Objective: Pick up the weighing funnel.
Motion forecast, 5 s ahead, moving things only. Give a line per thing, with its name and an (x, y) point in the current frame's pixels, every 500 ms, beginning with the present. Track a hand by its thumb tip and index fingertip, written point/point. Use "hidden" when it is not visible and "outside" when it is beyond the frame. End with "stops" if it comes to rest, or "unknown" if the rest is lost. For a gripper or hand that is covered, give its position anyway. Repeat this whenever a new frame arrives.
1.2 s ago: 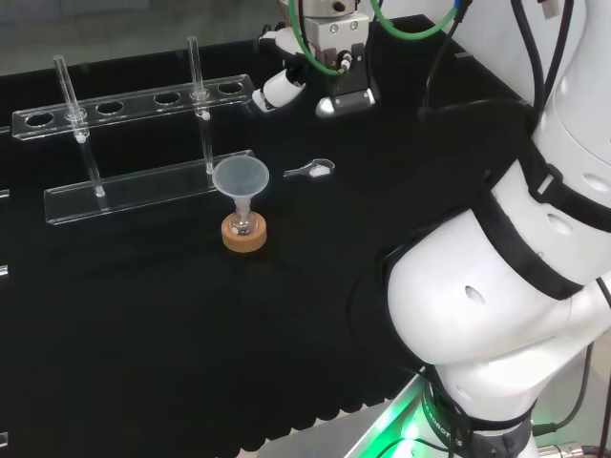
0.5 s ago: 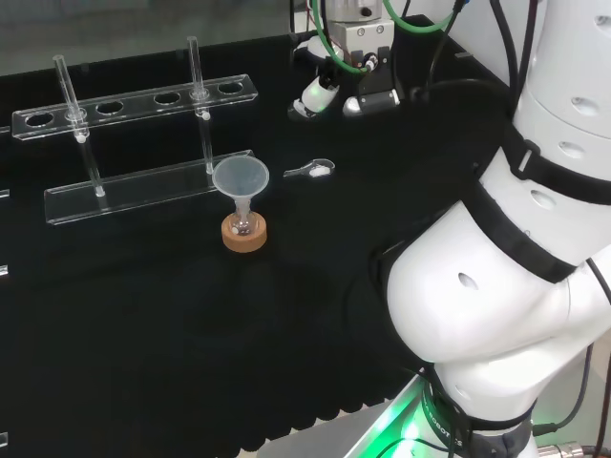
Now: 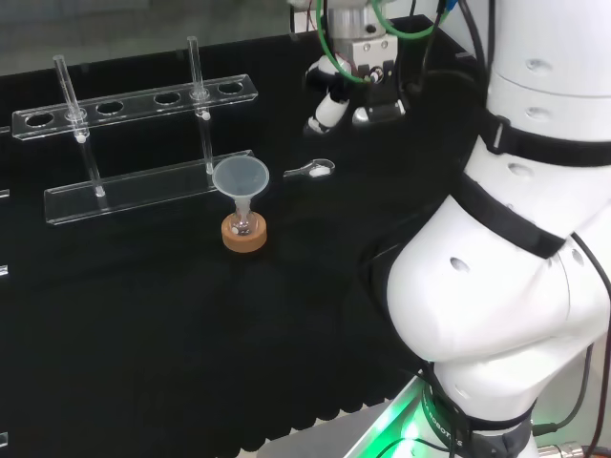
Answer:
five-fingered robot hand: (308, 132)/(308, 93) (307, 163)/(307, 129) (309, 176)/(307, 145) (312, 178)/(308, 150) (313, 180)/(309, 153) (313, 181)/(311, 157) (315, 182)/(313, 159) stops

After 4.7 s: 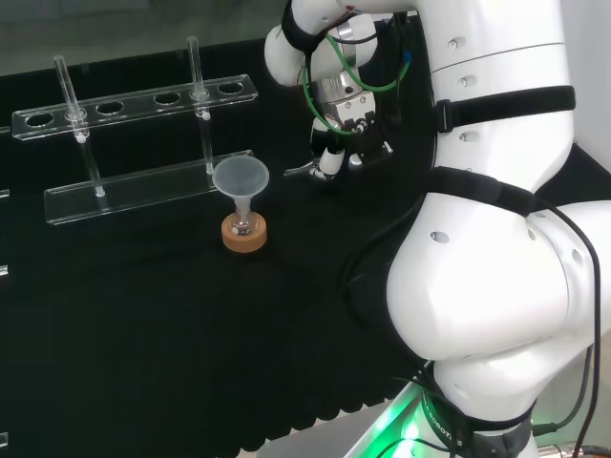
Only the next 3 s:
small glass weighing funnel with white powder: (311, 169) (311, 169) (309, 169) (312, 169) (314, 161) (314, 140) (315, 128)
five-fingered robot hand: (318, 180)/(316, 160) (316, 181)/(314, 161) (313, 183)/(312, 162) (316, 185)/(316, 164) (318, 177)/(318, 156) (321, 155)/(320, 132) (323, 141)/(321, 118)

